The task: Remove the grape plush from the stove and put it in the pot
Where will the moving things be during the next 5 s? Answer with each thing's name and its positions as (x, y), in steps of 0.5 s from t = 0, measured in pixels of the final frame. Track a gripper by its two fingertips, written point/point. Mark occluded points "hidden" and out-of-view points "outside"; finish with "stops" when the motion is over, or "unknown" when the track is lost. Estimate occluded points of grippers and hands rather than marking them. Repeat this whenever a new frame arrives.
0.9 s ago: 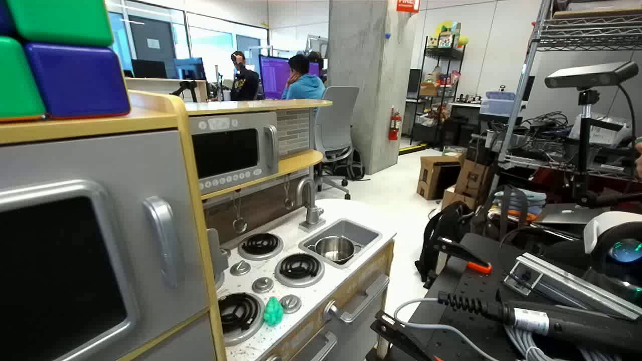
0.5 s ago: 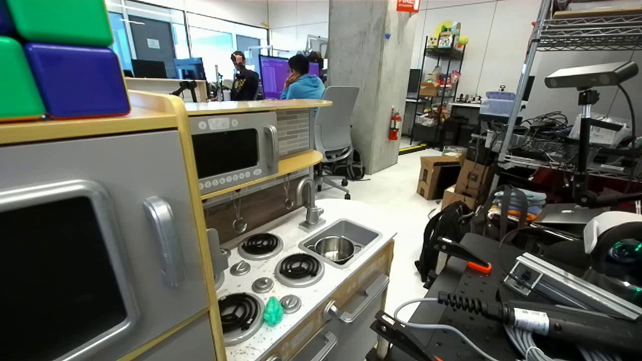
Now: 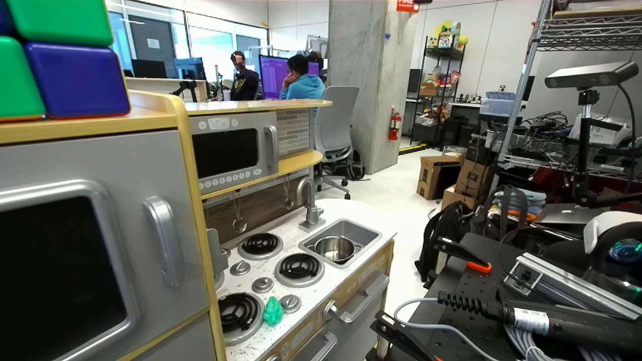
gripper: (424, 0)/outside (360, 125)/(313, 124) (350, 161)/(305, 164) (343, 162)/(298, 161) (343, 210)/(300, 210) (327, 252)/(288, 253) (324, 261)/(285, 262) (316, 273)/(277, 276) (302, 294)/(263, 301) (294, 304)/(259, 311) (293, 308)/(276, 312)

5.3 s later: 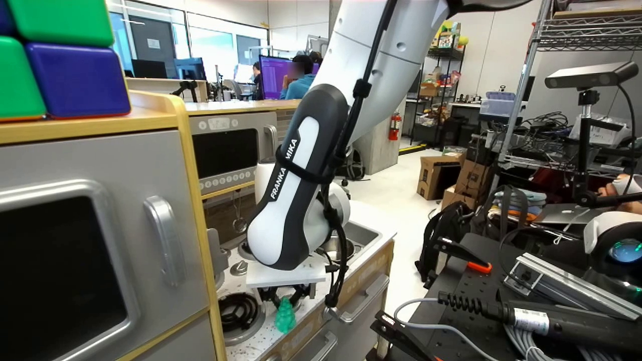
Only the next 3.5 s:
green grape plush: (285, 316) (277, 261) (290, 219) (314, 217) (338, 216) (337, 231) (334, 242) (332, 251)
gripper: (293, 307)/(279, 309) (280, 252)/(272, 250) (295, 214)/(287, 211) (328, 224)/(322, 221) (348, 213)/(342, 211) (347, 226)/(342, 224) (345, 239)/(340, 237) (345, 241)/(338, 237)

